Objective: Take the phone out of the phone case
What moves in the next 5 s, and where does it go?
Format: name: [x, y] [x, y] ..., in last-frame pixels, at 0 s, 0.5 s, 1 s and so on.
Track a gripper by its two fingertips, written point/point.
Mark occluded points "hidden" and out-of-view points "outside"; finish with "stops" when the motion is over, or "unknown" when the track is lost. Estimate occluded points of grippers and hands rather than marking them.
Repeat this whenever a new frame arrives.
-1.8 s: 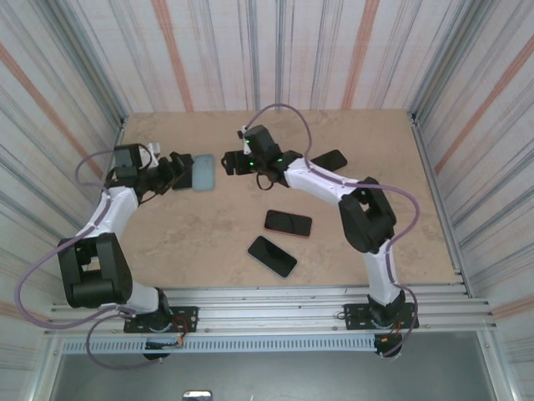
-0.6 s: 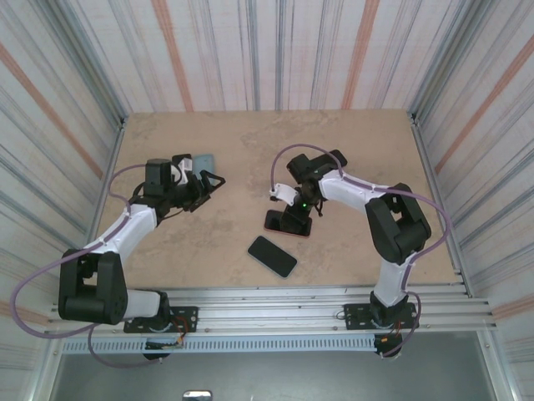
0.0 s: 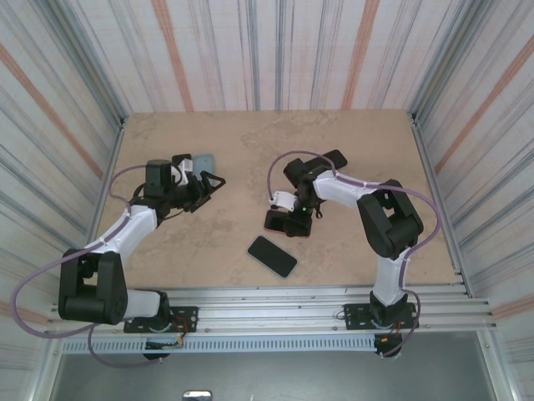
black-screen phone with blue edge: [288, 223] [288, 223] [292, 215] [289, 202] [284, 189] [283, 187] [283, 185] [273, 167] [267, 143] [265, 135] [265, 132]
pink phone case: [288, 224] [288, 224] [292, 216] [289, 203] [284, 190] [283, 188] [283, 186] [272, 168] [266, 145] [265, 136] [265, 133]
robot's left gripper: [211, 196]/[224, 182] [211, 198]/[224, 184] [211, 198]/[224, 184] [236, 192]/[249, 182] [258, 183]/[268, 177] [269, 176]/[274, 174] [271, 173]/[273, 172] [257, 159]/[258, 157] [245, 134]/[246, 132] [244, 128]/[244, 126] [244, 126]/[244, 124]
robot's right gripper: [289, 236]/[296, 213] [288, 234]/[293, 212] [288, 229]/[294, 212] [283, 206]/[294, 193] [279, 197]/[291, 186] [278, 196]/[290, 185] [278, 194]/[290, 183] [288, 183]/[306, 173] [288, 165]/[296, 167] [279, 161]/[281, 163] [280, 154]/[281, 156]

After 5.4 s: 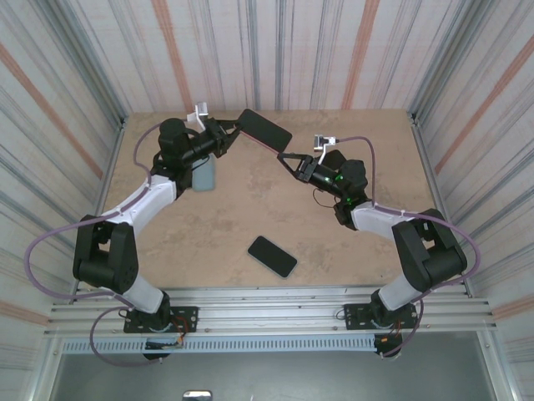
black-screen phone with blue edge: [264, 130] [268, 133] [266, 130] [263, 127] [268, 131] [267, 128] [268, 126] [269, 124] [271, 122] [273, 125] [270, 141]
pink phone case: [264, 131] [268, 134] [265, 131] [262, 127] [268, 132] [266, 129] [267, 127] [269, 125] [271, 123] [273, 126] [270, 141]
robot's left gripper: [244, 125]/[244, 123] [246, 127]/[246, 125] [241, 125]/[242, 123] [242, 123]/[242, 121] [248, 125]/[248, 123] [243, 120]/[243, 118] [247, 122]/[247, 120] [247, 121]/[247, 119] [250, 117]/[249, 115] [252, 118]/[252, 116] [251, 125]/[252, 126]
robot's right gripper: [279, 156]/[279, 157] [280, 156]/[281, 157] [277, 158]/[278, 158] [277, 152]/[277, 152] [281, 152]/[282, 153] [279, 156]/[280, 155] [280, 152]/[281, 152] [281, 150]/[281, 151] [284, 148]/[284, 148] [288, 150]/[289, 148] [292, 168]/[295, 158]

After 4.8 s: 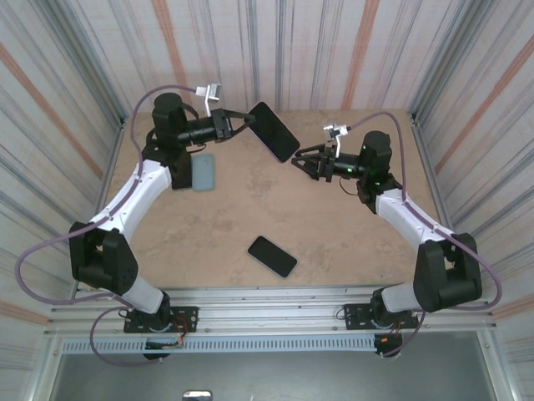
black-screen phone with blue edge: [273, 132] [263, 152] [257, 160] [255, 162] [253, 163] [252, 163] [251, 162] [251, 160] [252, 159] [255, 159] [257, 159]
pink phone case: [273, 132] [263, 151] [258, 159] [256, 161] [253, 163] [253, 162] [252, 161] [251, 159] [253, 159] [255, 158] [257, 158]
robot's left gripper: [253, 119]/[253, 119] [246, 137]/[246, 139] [243, 145]/[243, 147] [242, 145]/[242, 147] [241, 147]/[241, 149] [241, 146]/[240, 148] [241, 146]/[240, 148] [241, 145]/[241, 147] [242, 143]/[241, 145] [245, 148]/[244, 150] [246, 141]/[246, 142]
robot's right gripper: [292, 161]/[296, 154] [285, 179]/[286, 167] [278, 184]/[279, 175] [276, 184]/[276, 180] [272, 186]/[272, 184] [271, 183]/[271, 181] [271, 182]/[271, 179] [269, 181]/[270, 178] [270, 176]/[271, 173] [269, 163]/[271, 157] [269, 167]/[272, 154]

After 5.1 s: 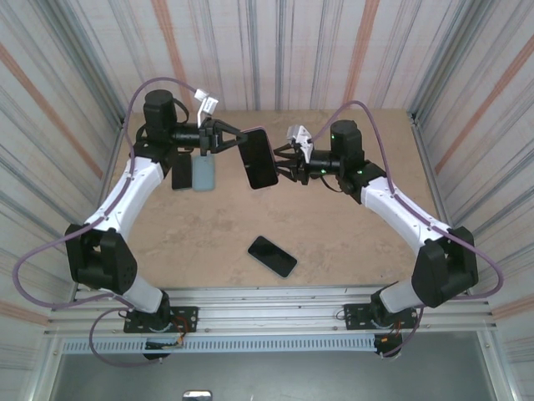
black-screen phone with blue edge: [258, 159] [259, 152] [261, 146] [262, 140] [260, 144] [261, 141] stops
pink phone case: [258, 158] [259, 152] [261, 146] [262, 140] [260, 144] [261, 142] stops
robot's left gripper: [247, 137]/[246, 138] [248, 124]/[248, 124] [249, 121]/[249, 120] [246, 123]/[246, 121] [242, 131]/[244, 123] [233, 147]/[238, 133] [254, 167]/[259, 152] [263, 162]/[265, 151] [264, 161]/[265, 151] [262, 159]/[263, 150] [261, 157]/[262, 149]
robot's right gripper: [269, 166]/[273, 154] [270, 163]/[275, 157] [270, 153]/[271, 153] [269, 151]/[269, 151] [267, 153]/[267, 154] [269, 149]/[269, 150] [268, 146]/[268, 147] stops

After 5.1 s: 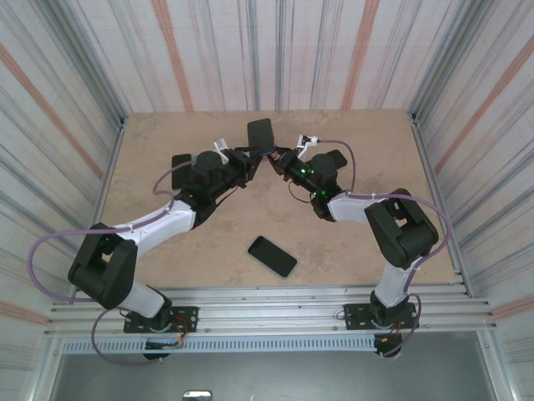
black-screen phone with blue edge: [261, 137] [260, 135] [264, 134] [248, 142] [233, 150] [233, 159] [234, 161] [235, 164] stops
pink phone case: [261, 140] [260, 139] [262, 141] [264, 149] [265, 156] [262, 162] [259, 162] [259, 164] stops
robot's left gripper: [260, 155]/[260, 148] [261, 147]/[261, 145] [265, 147]/[265, 145] [247, 144]/[248, 143] [233, 161]/[233, 159] [232, 168]/[232, 167] [234, 169]/[234, 168] [234, 172]/[235, 168] [232, 181]/[236, 172] [227, 182]/[232, 171] [225, 184]/[232, 172]
robot's right gripper: [264, 148]/[264, 149] [263, 147]/[263, 148] [266, 151]/[266, 152] [272, 155]/[273, 156] [268, 166]/[269, 167] [265, 171]/[266, 172] [262, 171]/[262, 172] [261, 174]/[262, 175] stops

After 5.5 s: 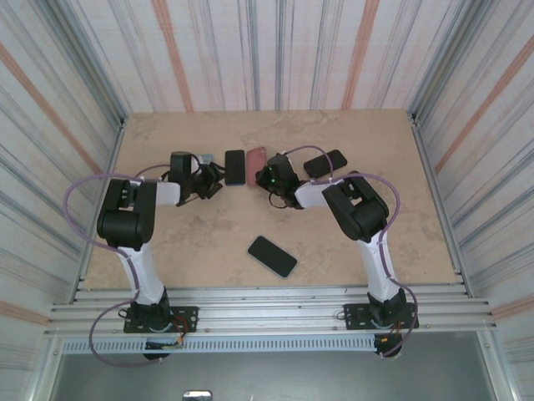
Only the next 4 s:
robot's right gripper: [257, 174]/[261, 176] [255, 171]/[268, 175] [277, 152]/[298, 156] [309, 159]/[333, 156] [311, 157]/[332, 145] [310, 161]/[325, 148] [307, 161]/[322, 149] [309, 165]/[323, 153] [312, 168]/[325, 155]

